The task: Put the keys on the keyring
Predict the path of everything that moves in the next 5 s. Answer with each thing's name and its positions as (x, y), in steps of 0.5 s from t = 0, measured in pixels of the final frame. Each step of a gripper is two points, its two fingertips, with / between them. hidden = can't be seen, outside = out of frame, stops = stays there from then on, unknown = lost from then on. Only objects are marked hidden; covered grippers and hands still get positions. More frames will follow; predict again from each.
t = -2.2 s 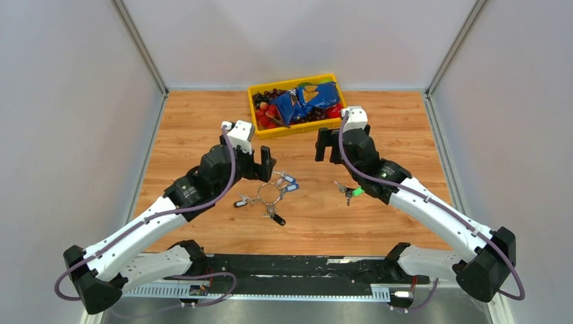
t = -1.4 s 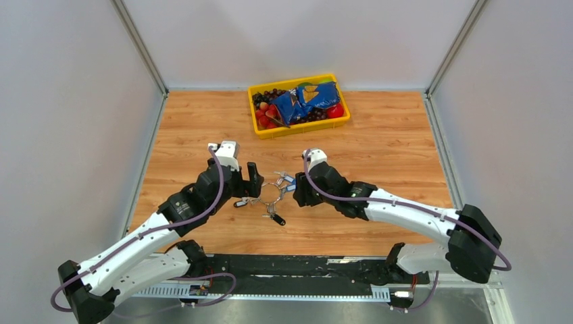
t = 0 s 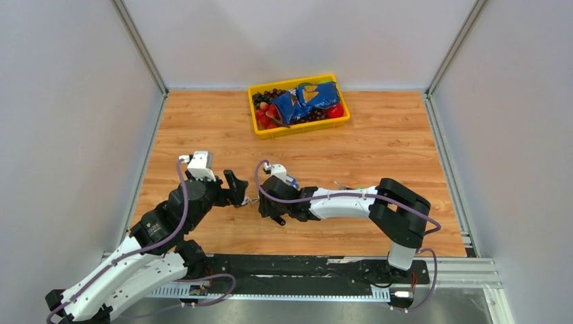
robot's left gripper: (222, 180)/(248, 181) (222, 180)/(247, 181) (221, 181)/(247, 182) (221, 181)/(247, 182) (221, 181)/(247, 182) (224, 180)/(249, 183) (234, 182)/(258, 190) (251, 181)/(269, 197) (256, 180)/(272, 198) (259, 176)/(275, 195) (262, 171)/(277, 191)
robot's right gripper: (260, 209)/(268, 208) (260, 209)/(269, 207) (262, 210)/(268, 209) (264, 210)/(267, 209) (268, 208)/(268, 208) (272, 208)/(272, 208) (275, 206)/(275, 206) (278, 194)/(278, 194) stops

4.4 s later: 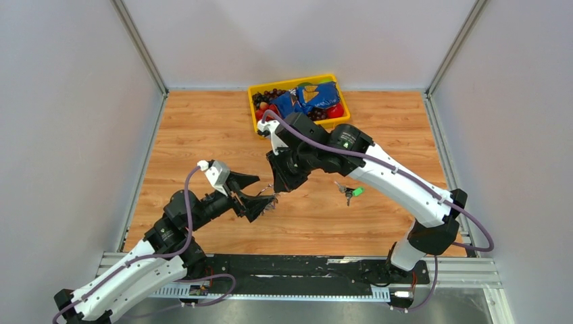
robot's left gripper: (259, 177)/(275, 195) (262, 173)/(277, 192) (266, 171)/(280, 190) (273, 179)/(278, 186) (276, 185)/(276, 185) (275, 185)/(275, 185) (271, 177)/(271, 177) (265, 177)/(265, 177) (262, 178)/(262, 178) stops
robot's right gripper: (276, 188)/(276, 188) (277, 191)/(277, 191) (273, 191)/(273, 191) (272, 191)/(272, 191) (271, 191)/(272, 191) (277, 190)/(287, 183) (279, 194)/(289, 182) (267, 181)/(277, 169) (257, 181)/(268, 170) (254, 183)/(261, 175) (252, 182)/(257, 178)

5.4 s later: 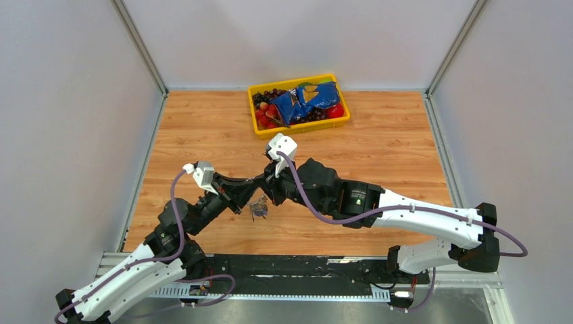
large keyring with tagged keys: (259, 200) (254, 190) (257, 196) (259, 205) (258, 202) (257, 198) (258, 201) (259, 206) (258, 206) (256, 202) (258, 195)

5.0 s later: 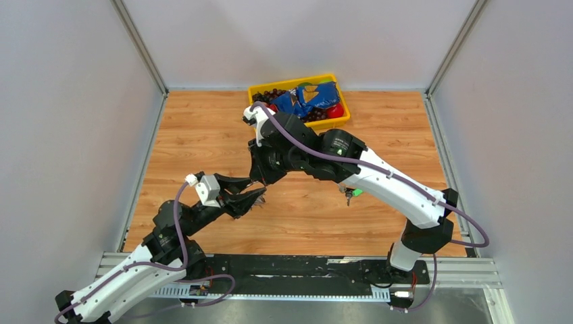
large keyring with tagged keys: (258, 194) (259, 200) (260, 204) (259, 205) (258, 205) (257, 205) (257, 204) (256, 203) (256, 202) (252, 198) (246, 196)
robot's left gripper: (259, 177)/(266, 187) (262, 177)/(267, 185) (262, 177)/(268, 186) (262, 183)/(262, 183) (262, 184)/(262, 184) (253, 179)/(257, 187) (254, 181)/(259, 187) (254, 184)/(254, 184) (253, 184)/(253, 184) (249, 179)/(249, 179) (241, 174)/(241, 174)
robot's right gripper: (251, 175)/(251, 175) (253, 181)/(253, 181) (253, 181)/(253, 181) (252, 181)/(252, 181) (250, 182)/(250, 182) (251, 182)/(251, 182) (252, 181)/(252, 181) (252, 181)/(252, 181) (250, 182)/(251, 182) (260, 180)/(272, 172) (300, 171)/(314, 168)

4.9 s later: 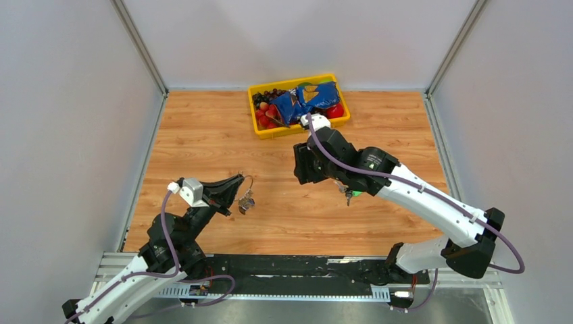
large keyring with tagged keys: (246, 196) (246, 196) (257, 205) (261, 208) (261, 208) (261, 208) (261, 207) (261, 202) stops
robot's left gripper: (242, 175)/(242, 175) (244, 176)/(244, 176) (260, 188)/(260, 188) (262, 191)/(262, 191) (260, 189)/(260, 189) (260, 189)/(260, 189) (259, 188)/(261, 190) (256, 183)/(260, 189) stops
robot's right gripper: (296, 171)/(309, 167) (291, 175)/(301, 171) (260, 182)/(268, 176) (254, 184)/(260, 179) (255, 188)/(258, 186) (257, 187)/(257, 187) (258, 186)/(258, 186) (260, 181)/(260, 181) stops

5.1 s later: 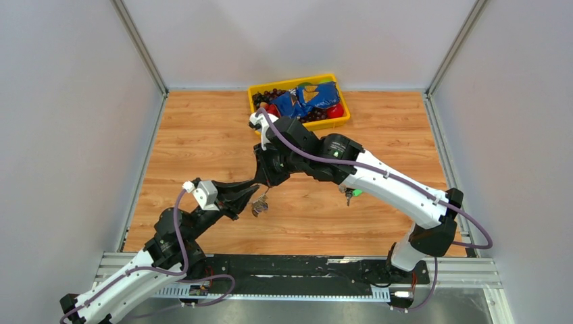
large keyring with tagged keys: (261, 200) (260, 201) (260, 200) (259, 201) (257, 202) (254, 199) (246, 196) (244, 194) (246, 194) stops
robot's left gripper: (254, 179)/(259, 184) (256, 180)/(258, 183) (257, 180)/(260, 184) (256, 183)/(256, 183) (256, 183)/(256, 183) (253, 180)/(253, 180) (244, 175)/(244, 175) (241, 174)/(241, 174) (243, 174)/(243, 174) stops
robot's right gripper: (256, 179)/(256, 179) (256, 180)/(256, 180) (255, 180)/(255, 180) (253, 180)/(253, 180) (252, 183)/(255, 181) (267, 180)/(277, 174) (313, 176)/(324, 175) (337, 191)/(347, 192) (348, 188)/(358, 191) (349, 185)/(359, 186) (341, 185)/(352, 185)

